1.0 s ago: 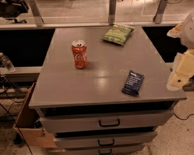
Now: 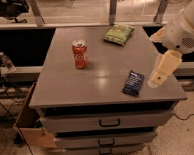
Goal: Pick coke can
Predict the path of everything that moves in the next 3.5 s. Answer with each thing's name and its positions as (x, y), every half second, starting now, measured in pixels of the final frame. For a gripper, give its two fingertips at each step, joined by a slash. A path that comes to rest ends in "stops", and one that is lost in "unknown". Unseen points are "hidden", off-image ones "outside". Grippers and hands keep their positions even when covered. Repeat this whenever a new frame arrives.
robot gripper: (151, 86)/(150, 39) (126, 78)/(129, 40) (105, 70)/(113, 40) (89, 65)/(99, 39) (78, 64)/(89, 41) (69, 65)/(80, 44) (67, 64)/(76, 48) (72, 57)/(77, 45)

